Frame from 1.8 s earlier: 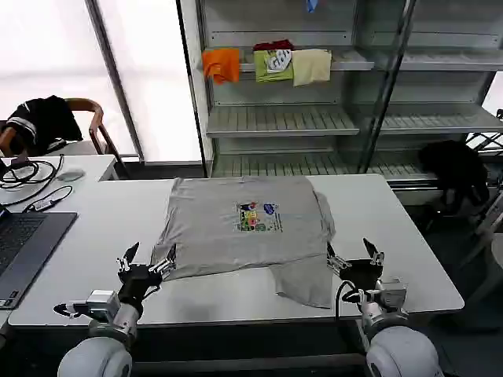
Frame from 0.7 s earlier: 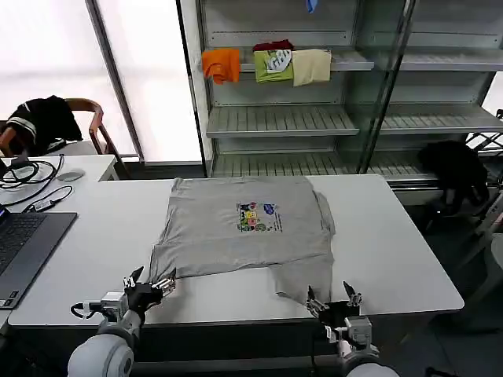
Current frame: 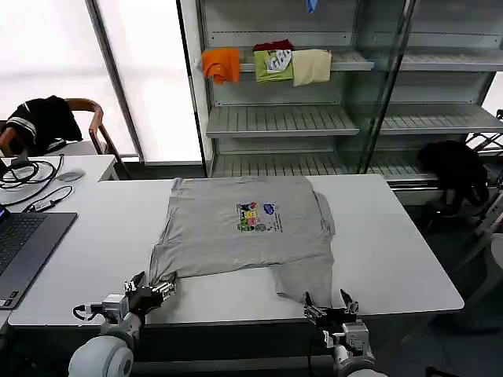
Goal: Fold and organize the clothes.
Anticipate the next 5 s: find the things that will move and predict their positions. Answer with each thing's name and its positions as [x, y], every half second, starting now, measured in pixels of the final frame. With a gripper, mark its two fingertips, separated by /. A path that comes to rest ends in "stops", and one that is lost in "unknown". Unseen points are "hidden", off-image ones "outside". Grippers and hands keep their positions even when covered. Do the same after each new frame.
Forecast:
gray printed T-shirt: [248, 228] [248, 228] [248, 229] [247, 226] [247, 216] [246, 211] stops
robot's left gripper: [152, 270]/[169, 271] [165, 276]/[165, 276] [166, 275]/[166, 275] [162, 257]/[163, 257] [163, 236]/[164, 236] [169, 217]/[170, 217] [172, 210]/[172, 210] [168, 210]/[182, 210] [160, 211]/[184, 210] [162, 213]/[186, 212] [155, 219]/[180, 220]
robot's right gripper: [316, 291]/[331, 289] [323, 293]/[323, 293] [323, 290]/[323, 290] [325, 258]/[325, 258] [324, 222]/[324, 222] [316, 198]/[316, 198] [309, 193]/[309, 193] [303, 192]/[303, 192] [283, 185]/[306, 187] [293, 190]/[316, 191] [311, 202]/[336, 202]

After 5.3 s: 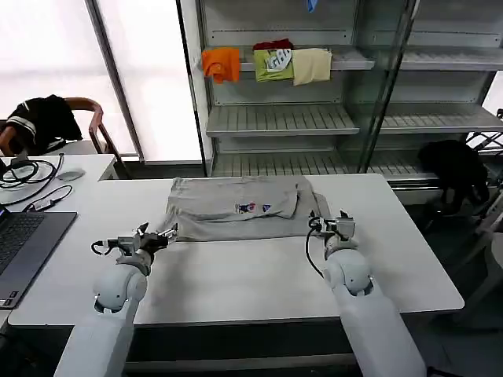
gray printed T-shirt: [246, 209] [246, 209] [246, 209] [247, 209] [247, 211] [247, 217] [249, 230] [253, 246] [254, 258] [255, 263] [255, 263]
robot's left gripper: [150, 222]/[175, 222] [150, 227]/[175, 227] [151, 230]/[175, 230] [167, 234]/[168, 234] [168, 238]/[169, 238] [163, 240]/[163, 240] [162, 250]/[163, 250] [164, 269]/[165, 269] [160, 287]/[161, 287] [145, 299]/[175, 301] [140, 280]/[172, 282]
robot's right gripper: [316, 211]/[341, 210] [318, 217]/[343, 216] [315, 224]/[339, 222] [325, 230]/[325, 230] [324, 234]/[324, 234] [328, 236]/[328, 236] [332, 243]/[332, 243] [339, 267]/[339, 267] [346, 286]/[348, 285] [338, 293]/[369, 291] [345, 264]/[377, 263]

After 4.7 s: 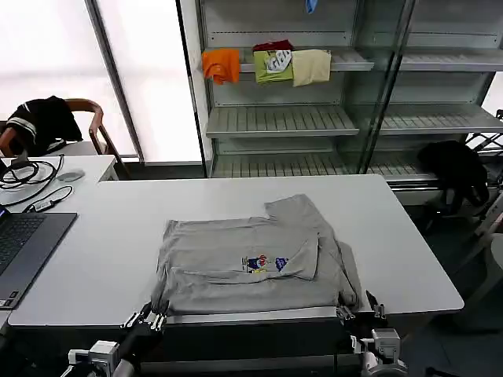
robot's left gripper: [145, 299]/[176, 301] [133, 259]/[166, 262] [139, 209]/[168, 215] [153, 188]/[177, 190] [161, 203]/[184, 204] [164, 212]/[186, 214] [164, 219]/[186, 221] [177, 224]/[178, 224] [178, 225]/[179, 225] [175, 218]/[175, 218] [173, 210]/[173, 210]
robot's right gripper: [339, 287]/[371, 286] [349, 237]/[381, 237] [339, 174]/[367, 173] [317, 160]/[341, 158] [299, 182]/[320, 179] [293, 195]/[313, 191] [291, 198]/[312, 195] [303, 200]/[303, 200] [306, 204]/[306, 204] [308, 198]/[308, 198] [312, 183]/[312, 183]

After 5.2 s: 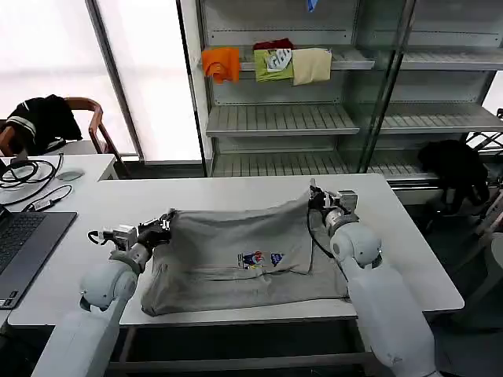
gray printed T-shirt: [248, 256] [249, 268] [250, 274] [252, 276] [252, 276] [252, 276] [252, 276] [251, 276] [232, 274] [200, 271] [187, 268]
robot's left gripper: [172, 211]/[172, 212] [174, 230]/[174, 230] [178, 252]/[178, 252] [166, 255]/[191, 261] [163, 246]/[189, 251] [154, 251]/[180, 254] [157, 262]/[183, 262] [169, 267]/[170, 267] [158, 265]/[159, 265] [85, 245]/[85, 245] [34, 222]/[34, 222]
robot's right gripper: [314, 184]/[314, 184] [320, 204]/[320, 204] [331, 240]/[331, 240] [333, 258]/[333, 258] [324, 258]/[351, 257] [334, 233]/[363, 232] [336, 228]/[366, 226] [337, 224]/[366, 222] [336, 220]/[366, 219] [332, 218]/[361, 216] [336, 220]/[365, 219]

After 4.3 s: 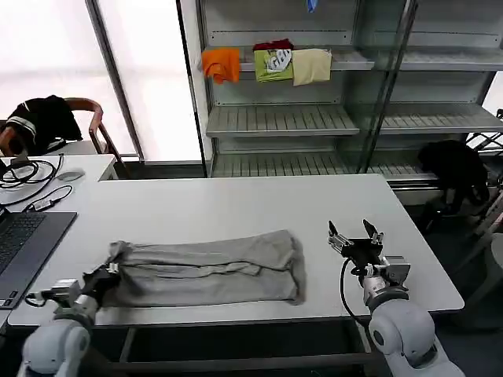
gray printed T-shirt: [205, 272] [192, 269] [179, 267] [166, 265] [168, 265] stops
robot's left gripper: [123, 253]/[124, 253] [38, 227]/[39, 227] [74, 225]/[74, 225] [146, 237]/[146, 237] [190, 235]/[190, 235] [202, 237]/[227, 245] [215, 245]/[240, 251] [175, 217]/[201, 219] [134, 233]/[159, 230] [127, 249]/[151, 246] [133, 257]/[153, 255]
robot's right gripper: [333, 219]/[362, 217] [333, 219]/[363, 217] [341, 222]/[371, 222] [352, 229]/[383, 230] [357, 236]/[388, 238] [357, 241]/[388, 242] [353, 240]/[383, 241] [341, 236]/[370, 235] [331, 236]/[361, 234] [330, 237]/[359, 235] [329, 239]/[358, 237]

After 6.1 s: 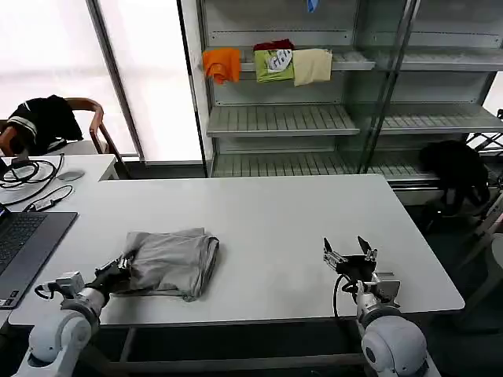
gray printed T-shirt: [164, 264] [99, 251] [105, 249] [123, 245] [194, 247] [229, 262] stops
robot's left gripper: [134, 251]/[134, 251] [71, 232]/[71, 232] [48, 220]/[48, 220] [126, 221]/[126, 221] [215, 234]/[216, 235] [250, 232]/[275, 240] [238, 220]/[264, 225] [186, 211]/[213, 214] [170, 211]/[197, 213] [166, 213]/[194, 215] [164, 214]/[192, 216]
robot's right gripper: [328, 236]/[357, 234] [327, 235]/[356, 233] [330, 237]/[358, 236] [341, 241]/[370, 240] [348, 243]/[378, 243] [344, 245]/[373, 244] [324, 245]/[352, 244] [289, 244]/[314, 247] [262, 251]/[287, 254] [262, 258]/[271, 260] [273, 256]/[273, 256]

